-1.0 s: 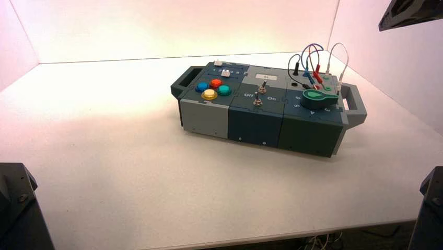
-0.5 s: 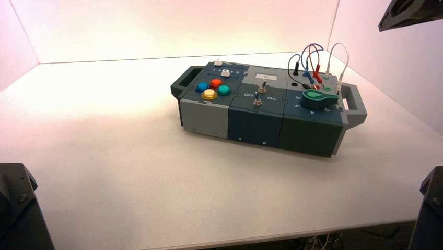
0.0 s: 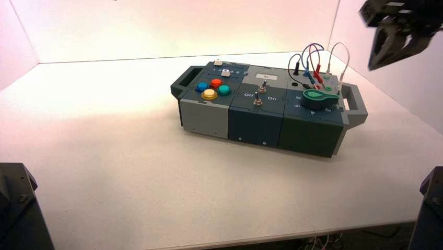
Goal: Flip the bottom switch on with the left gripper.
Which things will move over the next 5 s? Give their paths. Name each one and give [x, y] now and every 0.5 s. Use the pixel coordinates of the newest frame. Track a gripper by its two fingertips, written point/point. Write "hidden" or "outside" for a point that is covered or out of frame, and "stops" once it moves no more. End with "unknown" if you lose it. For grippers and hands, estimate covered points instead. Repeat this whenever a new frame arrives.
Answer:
robot's left gripper: outside [130, 9]/[130, 9] [143, 11]/[143, 11] [197, 42]/[197, 42] [223, 60]/[223, 60] [235, 78]/[235, 78] [239, 93]/[239, 94] [240, 97]/[240, 97] [243, 98]/[243, 98] [246, 100]/[246, 100] [247, 98]/[247, 98]
robot's right gripper: [378, 60]/[379, 61] [352, 89]/[352, 89] [343, 98]/[343, 98] stops

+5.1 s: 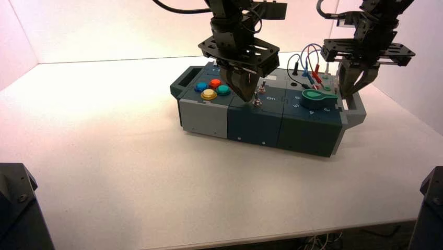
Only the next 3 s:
robot's left gripper: [247, 98]/[247, 98] [250, 95]/[250, 95] [251, 95]/[251, 95] [255, 93]/[255, 93] [276, 98]/[276, 98] [270, 51]/[270, 52] unknown

